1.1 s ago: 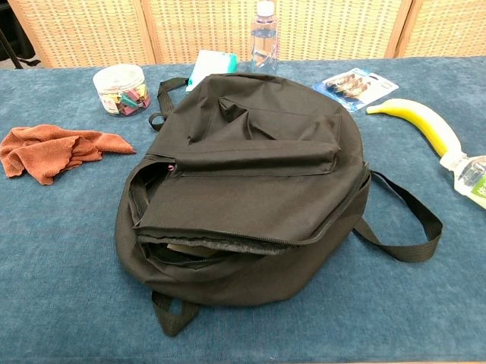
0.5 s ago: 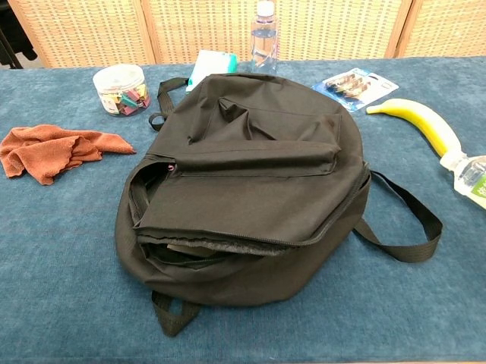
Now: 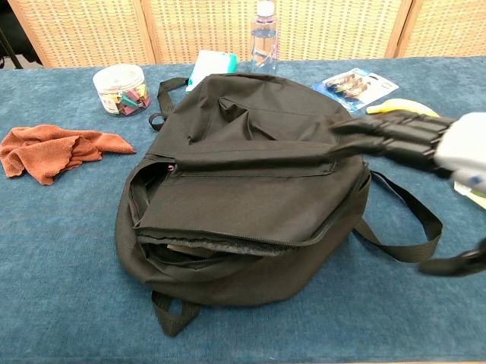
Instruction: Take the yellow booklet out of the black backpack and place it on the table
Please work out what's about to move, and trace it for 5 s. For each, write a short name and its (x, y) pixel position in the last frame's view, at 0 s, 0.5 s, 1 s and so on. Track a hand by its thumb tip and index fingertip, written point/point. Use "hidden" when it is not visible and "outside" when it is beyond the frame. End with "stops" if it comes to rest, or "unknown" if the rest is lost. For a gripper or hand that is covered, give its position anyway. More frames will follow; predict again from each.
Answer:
black backpack: (243, 190) (243, 190) (243, 190) (241, 189) (233, 174) (226, 157) (226, 155) (226, 153) (226, 150) (227, 147) (230, 145)
yellow and white booklet: (234, 206) (234, 206) (234, 206) (234, 206) (234, 205) (233, 202) (233, 202) (233, 202) (234, 199) (234, 190) (232, 178)
left robot hand: outside outside outside outside outside (89, 211)/(151, 70) (164, 237)/(225, 119) (202, 261)/(266, 159) (214, 256)/(275, 174) (226, 237)/(272, 180) (226, 220)/(262, 182)
right robot hand: (418, 268)/(324, 155) (320, 265)/(264, 195) (270, 195)/(267, 183) (229, 133)/(232, 111) (208, 71)/(219, 49) (188, 37)/(204, 14) (195, 31)/(212, 9) (199, 26)/(217, 5) (203, 21)/(222, 2) (211, 17)/(231, 1) (223, 10)/(244, 1)

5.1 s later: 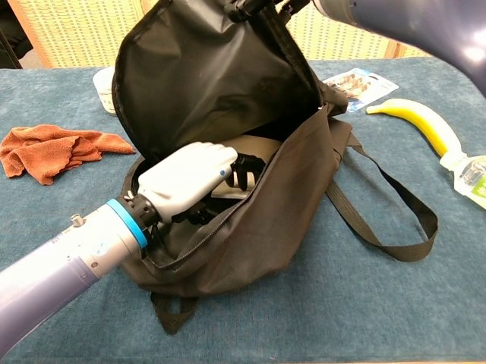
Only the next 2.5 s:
black backpack: (230, 144) (237, 148) (243, 150) (245, 153) (245, 160) (244, 173)
yellow and white booklet: (232, 175) (204, 145) (116, 101) (49, 91) (35, 136) (45, 142)
left robot hand: (226, 216)/(260, 182) (170, 158)/(210, 121) (124, 50)/(132, 32) outside outside outside
right robot hand: (226, 9)/(247, 1) (276, 10)/(295, 2) (300, 18)/(318, 6) (302, 27)/(319, 11) (294, 42)/(308, 19) (317, 93)/(296, 41)

